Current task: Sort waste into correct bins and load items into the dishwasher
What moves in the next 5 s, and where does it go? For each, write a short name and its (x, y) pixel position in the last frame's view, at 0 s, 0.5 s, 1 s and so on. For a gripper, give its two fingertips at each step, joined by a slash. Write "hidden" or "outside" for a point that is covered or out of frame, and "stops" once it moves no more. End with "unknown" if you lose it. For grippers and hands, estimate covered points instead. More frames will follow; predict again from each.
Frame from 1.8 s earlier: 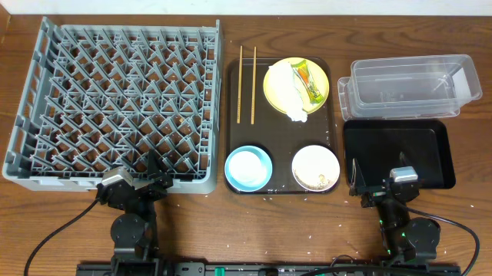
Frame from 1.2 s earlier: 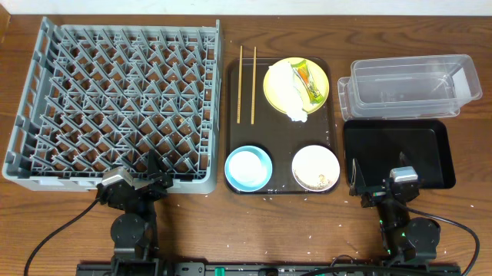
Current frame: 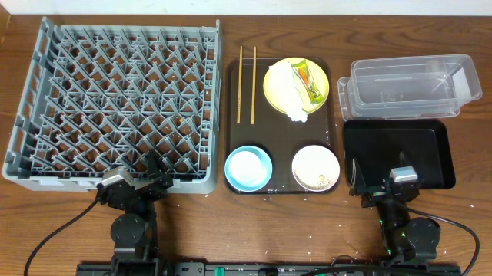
robot's left gripper: (118, 166)/(150, 152) (118, 166)/(150, 152) (118, 166)/(150, 152) (118, 166)/(150, 152) (118, 166)/(150, 152) (118, 166)/(150, 152) (118, 166)/(150, 152) (118, 166)/(150, 152) (126, 154)/(160, 146) (125, 134)/(162, 125) (126, 133)/(168, 124)
robot's right gripper: (355, 159)/(398, 154) (355, 159)/(398, 154) (355, 159)/(398, 154) (355, 159)/(398, 154) (355, 159)/(398, 154) (355, 159)/(398, 154) (355, 159)/(398, 154) (356, 159)/(399, 154) (347, 161)/(389, 150) (342, 113)/(382, 94) (309, 75)/(339, 64)

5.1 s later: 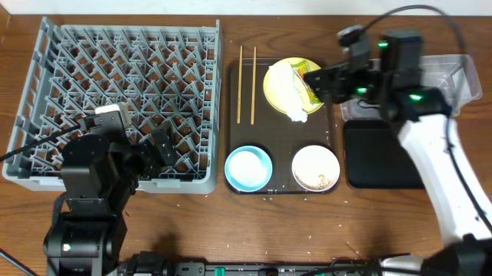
white crumpled napkin: (288, 91) (288, 91) (305, 88) (370, 91) (389, 91) stops
green and orange snack wrapper: (307, 82) hidden hidden (307, 84) (307, 83) (307, 82) (338, 67) (368, 76) (381, 91) stops
robot's left gripper: (126, 134)/(168, 125) (129, 142)/(169, 129) (129, 142)/(169, 129) (129, 142)/(169, 129) (129, 142)/(169, 129) (129, 142)/(169, 130) (129, 142)/(169, 130) (129, 142)/(169, 130) (140, 148)/(178, 136) stops
robot's right gripper: (301, 79)/(326, 72) (287, 104)/(295, 102) (310, 74)/(310, 74) (400, 72)/(405, 79) (316, 60)/(336, 62) (302, 85)/(315, 84) (317, 67)/(317, 67) (400, 74)/(401, 76) (343, 58)/(362, 64) (257, 145)/(271, 137) (261, 162)/(261, 162)

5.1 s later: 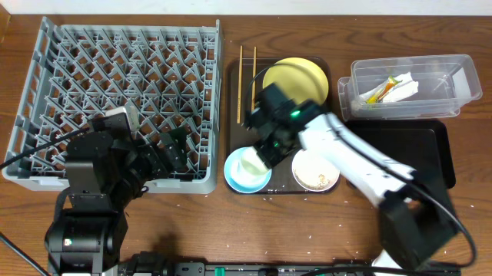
white cup: (254, 161) (256, 94) (240, 112) (221, 121) (174, 130) (153, 144) (133, 157) (125, 163) hidden hidden hidden
white bowl: (315, 168) (315, 168) (315, 168) (315, 168) (315, 168) (315, 168) (315, 168) (315, 168) (316, 165) (327, 153) (350, 136)
rice food scraps: (316, 170) (316, 170) (316, 170) (316, 170) (316, 170) (316, 170) (316, 170) (316, 170) (317, 167) (328, 157) (354, 143)
robot's left gripper: (146, 142)/(183, 131) (194, 118)/(218, 116) (224, 116)/(233, 123) (225, 118)/(231, 124) (158, 144)/(174, 129) (102, 169)/(123, 148) (104, 168)/(128, 144) (139, 144)/(167, 131) (152, 144)/(182, 137) stops
robot's right gripper: (263, 155)/(263, 155) (267, 86)/(267, 86) (239, 105)/(239, 105) (234, 106)/(233, 102) (278, 84)/(289, 81) (262, 110)/(284, 103) (264, 113)/(286, 106) (283, 139)/(300, 137) (292, 160)/(299, 159) (297, 162)/(297, 162) (313, 128)/(313, 128)

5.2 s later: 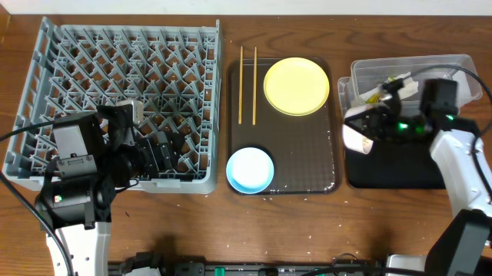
white bowl: (359, 129) (384, 135) (384, 133) (384, 134) (381, 130) (375, 128) (358, 123) (327, 142) (309, 150) stops
rice food scraps: (364, 138) (389, 164) (389, 163) (389, 163) (389, 162) (389, 159) stops
robot's left gripper: (152, 144)/(182, 138) (152, 144)/(182, 138) (152, 145)/(182, 139) (152, 145)/(182, 139) (153, 145)/(182, 139) (153, 146)/(182, 140) (152, 146)/(182, 140) (151, 141)/(181, 135) (157, 116)/(190, 115) (227, 83)/(252, 86) (244, 92)/(260, 94)
robot's right gripper: (346, 121)/(346, 121) (381, 127)/(381, 127) (382, 126)/(382, 126) (381, 125)/(381, 125) (377, 122)/(377, 122) (371, 120)/(371, 120) (362, 117)/(362, 117) (295, 144)/(295, 144) (286, 146)/(311, 141) (339, 84)/(375, 94) (337, 91)/(372, 101)

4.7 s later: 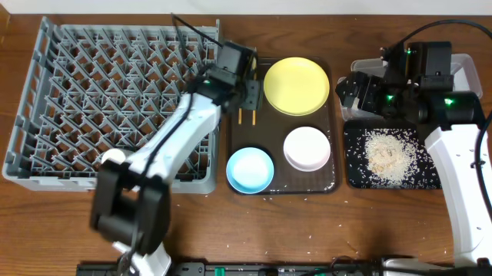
wooden chopstick: (254, 86) (254, 86) (256, 79) (257, 73) (223, 82) (204, 101) (205, 94) (205, 87) (205, 87) (205, 94) (204, 101)
wooden chopstick: (241, 85) (241, 85) (241, 85) (241, 85) (241, 85) (241, 85) (241, 85) (244, 86) (251, 90) (232, 98) (207, 107)
robot's left gripper: (235, 90)/(258, 93) (249, 90)/(263, 92) (251, 102)/(256, 102) (249, 87)/(252, 87) (197, 89)/(200, 89) (194, 95)/(212, 93) (247, 94)/(254, 94) (238, 100)/(250, 101) (249, 103)/(252, 103) (223, 89)/(225, 89) (199, 115)/(202, 115)
robot's right gripper: (337, 88)/(372, 98) (337, 91)/(372, 102) (337, 92)/(372, 102) (337, 95)/(372, 105) (337, 96)/(372, 107) (337, 98)/(372, 109) (337, 99)/(372, 110) stops

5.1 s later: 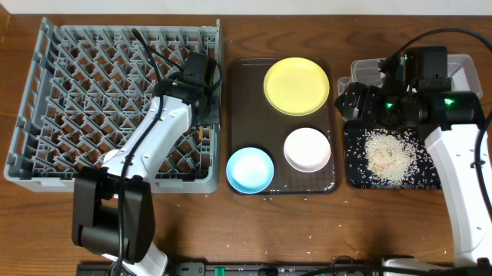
white bowl: (307, 149) (307, 149) (307, 149) (308, 147) hidden (147, 115) (157, 121) (162, 127) (166, 133) stops
light blue bowl: (250, 170) (250, 170) (250, 170) (250, 170) (250, 170) (250, 170) (251, 170) (258, 167) (264, 164) (271, 163) (279, 163)
robot's left gripper: (199, 115)/(204, 115) (251, 112)/(274, 115) (287, 140)/(297, 143) (284, 125)/(285, 126) (128, 91)/(129, 91) (130, 108)/(131, 109) (147, 115)/(157, 118) (218, 113)/(223, 113) (260, 157)/(261, 157) (301, 161)/(310, 164) (257, 149)/(271, 152)
robot's right gripper: (337, 102)/(372, 113) (367, 96)/(399, 116) (388, 102)/(418, 128) stops

